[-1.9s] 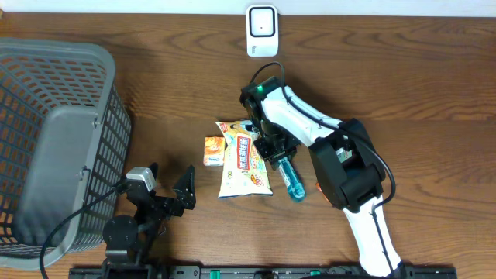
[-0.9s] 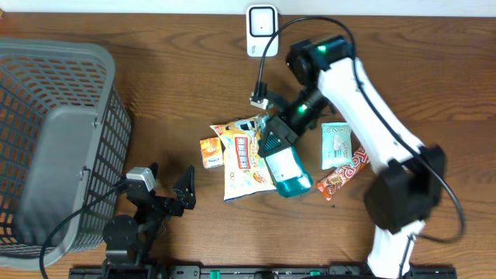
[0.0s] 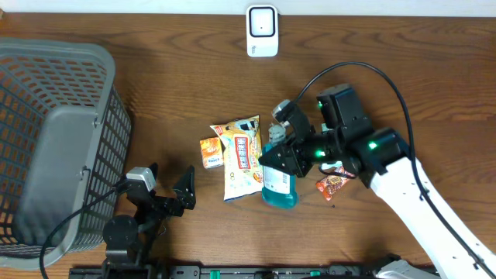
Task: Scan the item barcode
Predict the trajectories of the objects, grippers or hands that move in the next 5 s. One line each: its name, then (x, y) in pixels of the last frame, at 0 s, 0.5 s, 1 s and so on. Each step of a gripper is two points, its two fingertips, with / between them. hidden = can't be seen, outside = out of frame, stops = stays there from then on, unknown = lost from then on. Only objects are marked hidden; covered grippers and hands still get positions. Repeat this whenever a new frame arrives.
teal mouthwash bottle: (278, 168) (268, 130) (276, 81) (277, 33) (279, 13) (314, 24) (420, 56) hidden hidden (494, 166) hidden
robot's right gripper: (261, 158)/(267, 152) (255, 110)/(265, 103) (278, 70)/(287, 64) (257, 12)/(263, 5) (266, 3)/outside (289, 17)/(293, 9) (422, 43)/(431, 37) (493, 110)/outside outside (464, 71)/outside (426, 11)/(480, 22)

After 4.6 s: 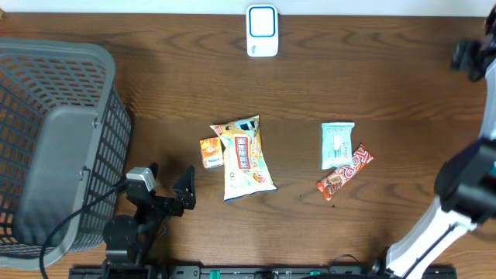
light blue wipes packet: (337, 145) (337, 145) (337, 145) (337, 145) (337, 145) (342, 148) (283, 154) (260, 150) (243, 153) (244, 156) (257, 139)
robot's right gripper: (466, 43)/outside (398, 32)/(448, 40) (298, 124)/(332, 121) (309, 139)/(334, 136) (326, 146)/(342, 142) (335, 146)/(335, 146) (272, 157)/(272, 157) (262, 152)/(262, 152) (250, 162)/(250, 162) (251, 173)/(251, 173) (259, 138)/(259, 138)

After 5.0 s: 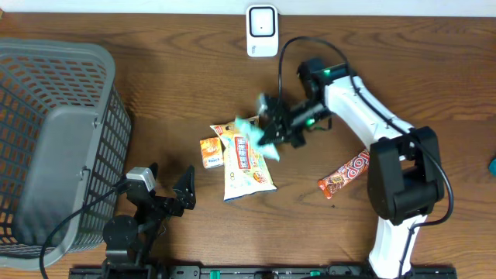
light blue wipes packet: (257, 139) (274, 90) hidden hidden hidden hidden hidden (463, 115) stops
robot's right gripper: (259, 138)/(259, 138) (274, 87)/(274, 87) (280, 40)/(280, 40) (281, 34)/(281, 34) (337, 47)/(337, 47) (463, 84)/(463, 84) (464, 101)/(492, 111) (439, 93)/(475, 106) (360, 52)/(404, 61) (358, 96)/(406, 113) (332, 144)/(358, 163)

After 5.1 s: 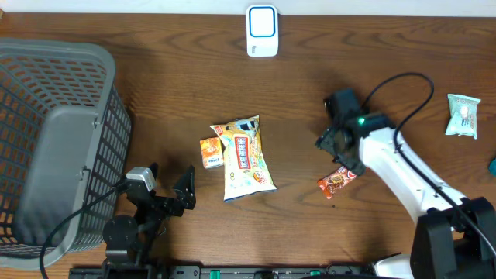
red chocolate bar: (347, 172) (347, 172) (352, 164) (323, 147) (283, 139) (278, 150) (278, 160) (282, 173) stops
robot's right gripper: (328, 144)/(353, 163) (333, 157)/(350, 170) (349, 164)/(352, 166) (316, 136)/(316, 136) (274, 148)/(274, 148) (275, 157)/(275, 157) (275, 148)/(275, 148) (277, 144)/(283, 139) (259, 176)/(284, 162) (278, 171)/(299, 160) (280, 171)/(300, 162)

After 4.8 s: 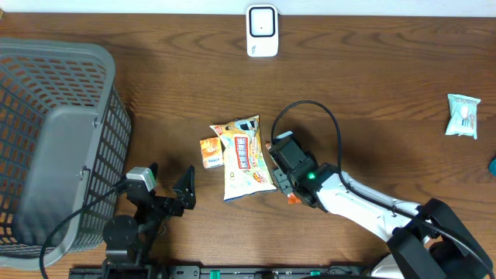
red chocolate bar: (284, 173) (287, 177) (287, 178) (284, 175) (283, 175) (281, 177) (280, 177) (282, 175) (281, 190) (276, 193) (275, 193)
robot's right gripper: (280, 172)/(301, 162) (282, 161)/(284, 160) (278, 174)/(278, 174) (271, 168)/(271, 168) (263, 170)/(263, 170) (253, 174)/(269, 159) (266, 185)/(291, 163) (280, 180)/(296, 168) (278, 197)/(278, 197) (273, 199)/(273, 199) (272, 203)/(272, 203)

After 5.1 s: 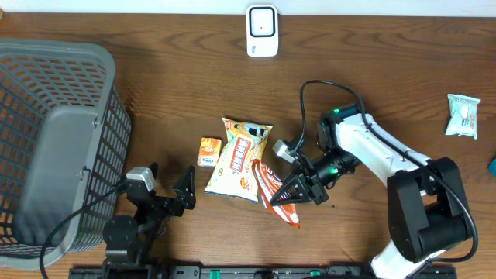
red chocolate bar: (275, 194) (267, 152) (271, 96) (271, 53) (271, 46) (279, 60) (341, 57) (426, 82) (426, 92) (425, 101) (425, 107)
robot's right gripper: (272, 202)/(272, 202) (264, 154)/(264, 154) (278, 92)/(278, 92) (266, 45)/(266, 45) (266, 44)/(266, 44) (278, 66)/(278, 66) (348, 66)/(348, 66) (427, 82)/(428, 82) (419, 75)/(450, 94) (311, 63)/(345, 83) (229, 112)/(268, 117)

